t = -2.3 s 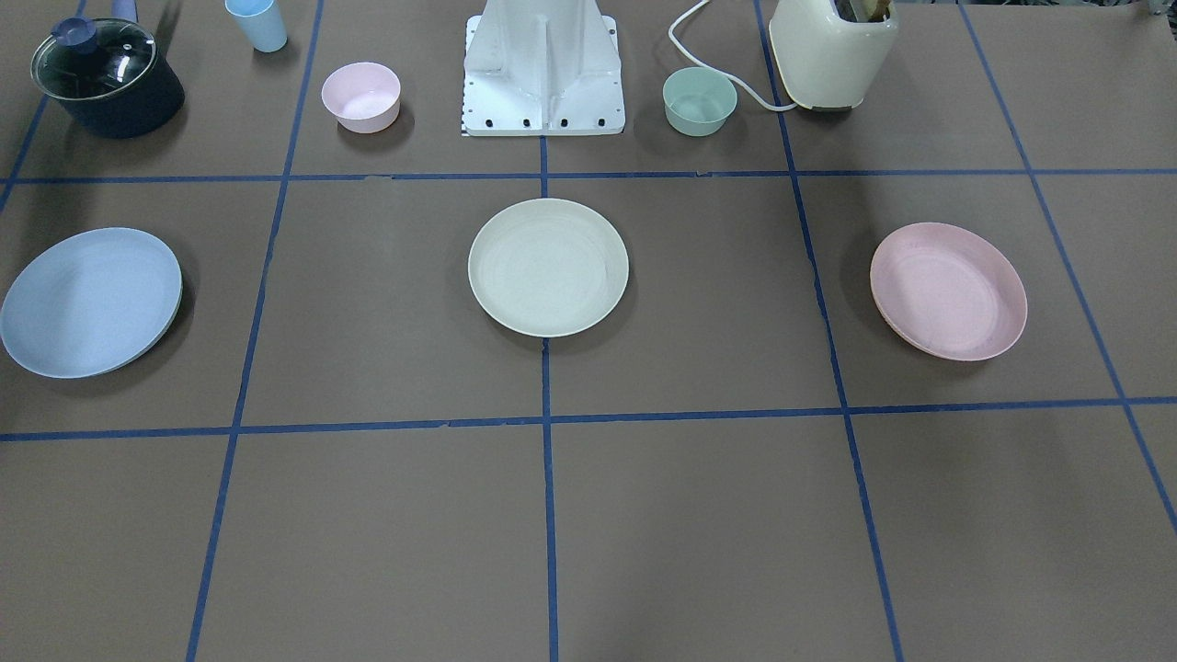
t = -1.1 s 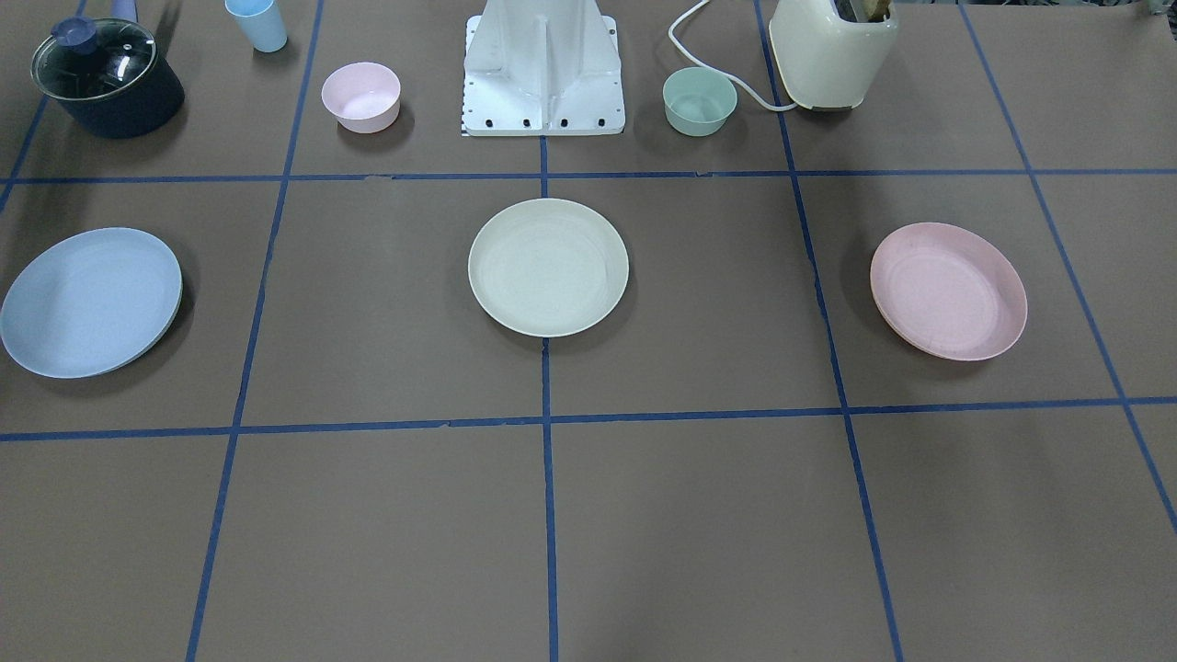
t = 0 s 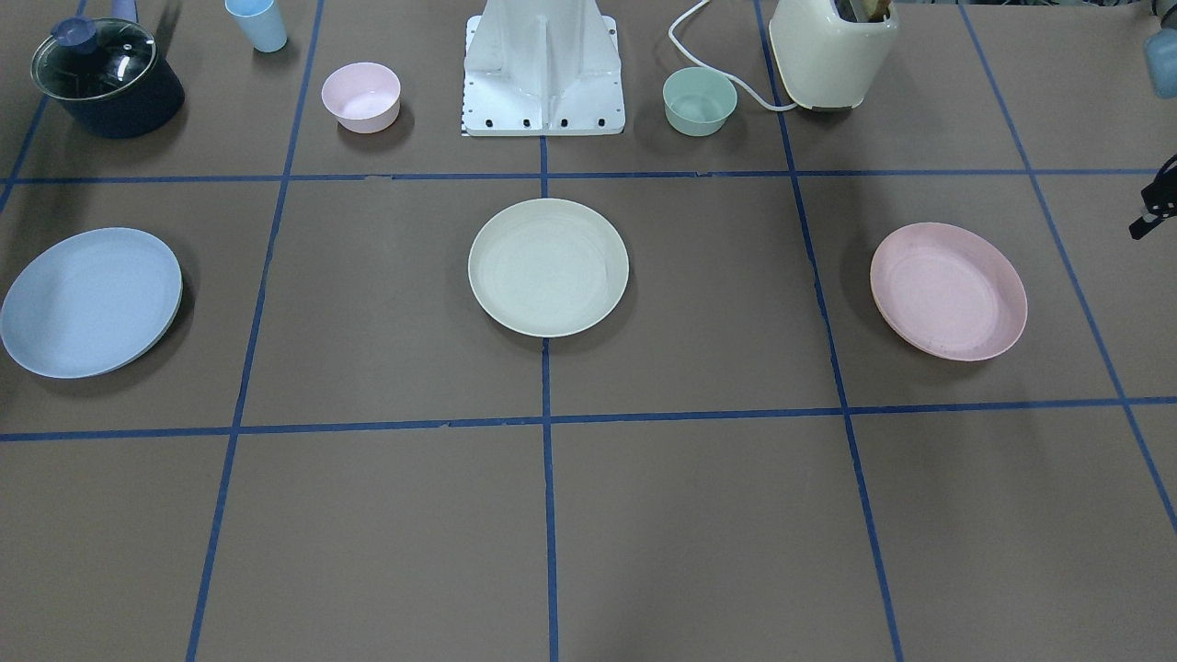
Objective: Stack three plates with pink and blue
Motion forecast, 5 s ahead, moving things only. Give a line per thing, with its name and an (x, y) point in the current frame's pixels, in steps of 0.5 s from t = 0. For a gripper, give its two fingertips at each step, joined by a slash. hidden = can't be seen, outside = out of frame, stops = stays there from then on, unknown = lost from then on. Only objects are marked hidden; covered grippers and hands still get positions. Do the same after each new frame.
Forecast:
pink plate: (949, 291) (949, 291) (949, 291) (949, 291) (949, 291) (944, 289) (910, 282) (834, 268) (703, 247) (572, 226) (550, 235)
robot's left gripper: outside/(1133, 237) (1129, 262)/(1068, 242) (1096, 272)/(1039, 251) (1066, 278)/(1015, 259) (1032, 287)/(984, 268) (1014, 288)/(981, 277) (984, 285)/(981, 284) (910, 268)/(908, 267) (732, 234)/(729, 233) (632, 218)/(629, 218) (618, 229)/(615, 228)

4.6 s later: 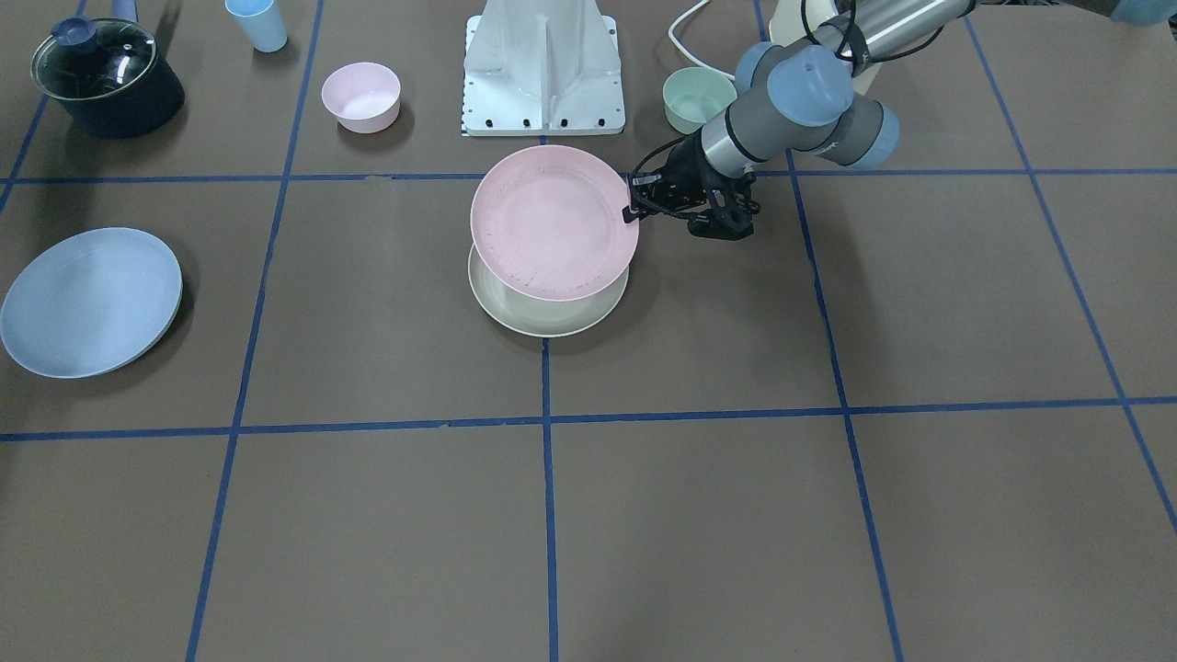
pink plate: (554, 222) (550, 237) (546, 252) (542, 265) stops
blue plate: (90, 302) (90, 302) (90, 302) (90, 302) (90, 302) (90, 302) (90, 302) (90, 302) (90, 302) (106, 298) (129, 294)
robot's left gripper: (628, 218)/(625, 218) (617, 230)/(615, 230) (617, 237)/(614, 237) (627, 238)/(599, 232) (643, 225)/(591, 209) stops
robot's right gripper: outside outside outside outside outside (8, 262)/outside (27, 300)/outside (39, 307)/outside (39, 309)/outside (27, 315)/(21, 316) (37, 308)/(33, 309)

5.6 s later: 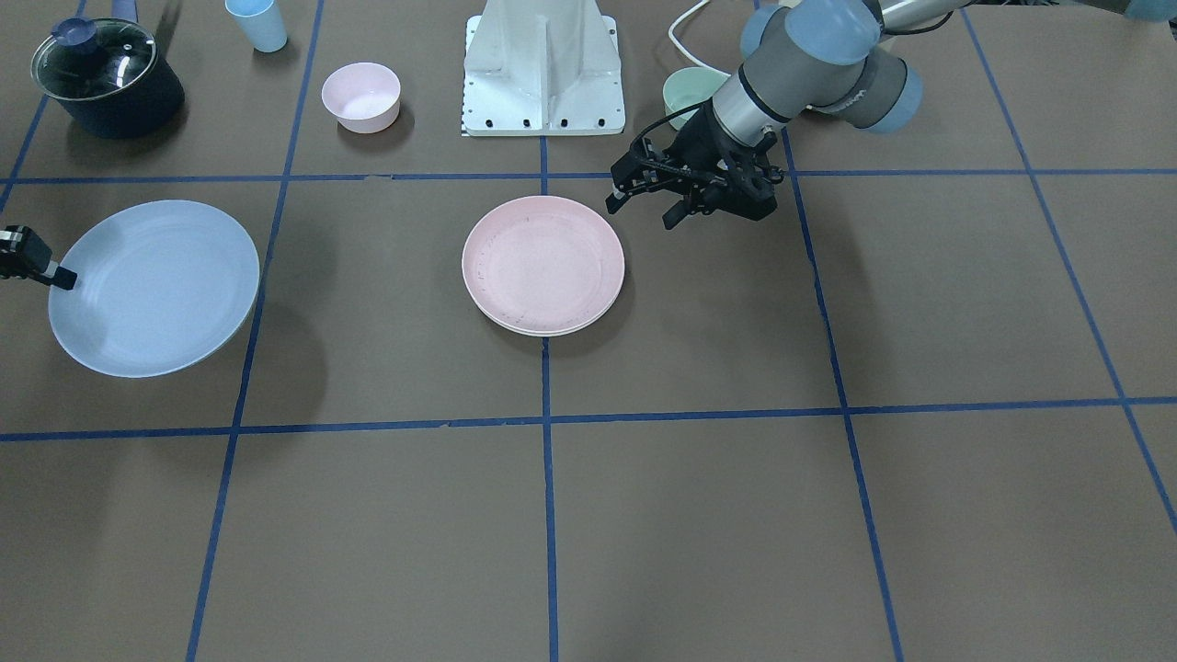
blue plate: (155, 289) (313, 266) (471, 243) (530, 235) (547, 228) (548, 237) (544, 252) stops
robot's left gripper: (662, 224)/(610, 209) (693, 241)/(641, 226) (762, 264)/(708, 246) (810, 274)/(755, 255) (814, 277)/(759, 258) (815, 278)/(760, 260) (824, 279)/(769, 261) (913, 287)/(854, 263) (1062, 283)/(997, 253) (1173, 293)/(1100, 262) outside/(1113, 263)
robot's right gripper: (75, 275)/(72, 275) (242, 247)/(239, 248) (395, 223)/(393, 223) (459, 209)/(457, 209) (477, 200)/(475, 200) (479, 205)/(470, 204) (460, 222)/(415, 215) (313, 265)/(260, 256) (62, 273)/outside outside outside

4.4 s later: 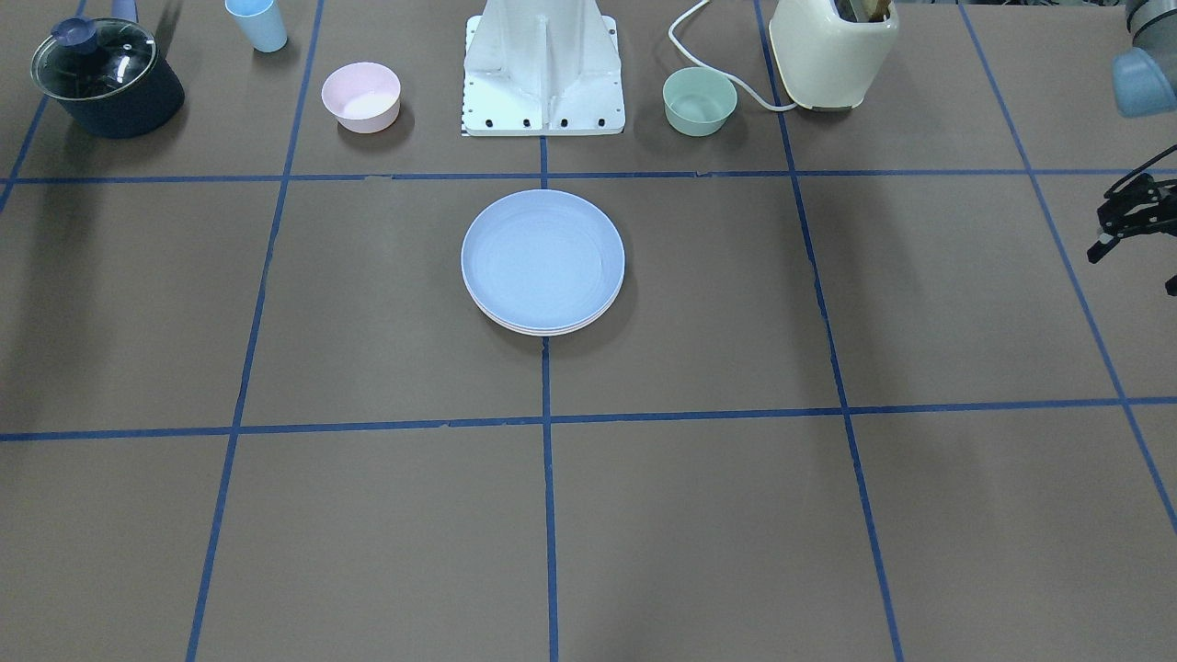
robot's left gripper: (1164, 292)/(1092, 261) outside/(1113, 263) outside/(1114, 262) outside/(1110, 258) outside/(1110, 255) outside/(1110, 255) outside/(1110, 256) outside/(1109, 258) outside/(1106, 253) outside/(1104, 249) outside/(1125, 254)

